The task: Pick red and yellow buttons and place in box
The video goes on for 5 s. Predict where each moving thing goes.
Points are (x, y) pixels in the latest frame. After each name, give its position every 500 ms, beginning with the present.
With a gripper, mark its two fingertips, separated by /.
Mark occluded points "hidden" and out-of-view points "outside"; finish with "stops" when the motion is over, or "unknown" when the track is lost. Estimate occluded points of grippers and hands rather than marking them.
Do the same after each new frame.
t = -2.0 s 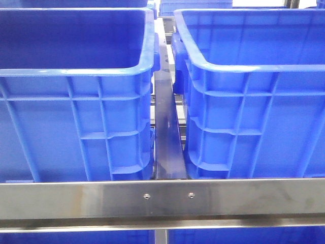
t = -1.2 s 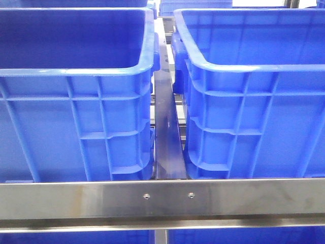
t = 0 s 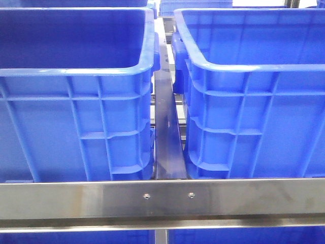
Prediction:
red mushroom push button: hidden hidden hidden hidden hidden (57, 40) (124, 9) (151, 7) (165, 10) stops
left gripper: outside outside (16, 80)/(29, 76) (19, 73)/(34, 71) (22, 67)/(38, 65) (51, 52)/(66, 48) (117, 23)/(130, 11) (142, 23)/(157, 8) (154, 27)/(171, 12) stops

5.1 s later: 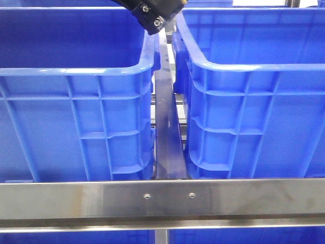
red mushroom push button: (165, 10) (165, 10) (165, 10) (165, 9) (165, 9) (170, 7) (195, 3) (233, 3) (276, 18) (263, 57) (257, 68)
left gripper: (154, 27)/(171, 12) (154, 27)/(171, 12) (154, 27)/(171, 12) (155, 27)/(171, 11) (155, 26)/(171, 11) (155, 26)/(172, 10) (155, 28)/(174, 7) stops
right gripper: outside outside outside outside outside outside outside outside (269, 11)/(280, 9) (252, 44)/(262, 47) (241, 54)/(259, 56)

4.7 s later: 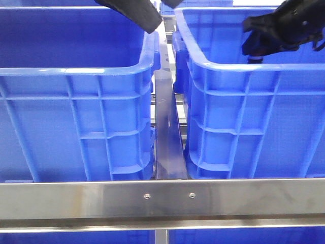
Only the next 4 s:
red mushroom push button: (255, 65) (258, 70) stops
left gripper: (155, 29)/(175, 5) (155, 29)/(176, 5) (155, 28)/(176, 5) (155, 28)/(176, 5) (155, 28)/(176, 5) (151, 28)/(174, 5) (110, 17)/(145, 2) (57, 20)/(106, 18) (41, 35)/(93, 38)
right gripper: (244, 51)/(254, 54) (239, 56)/(263, 58) (239, 35)/(268, 38) outside outside outside outside outside outside

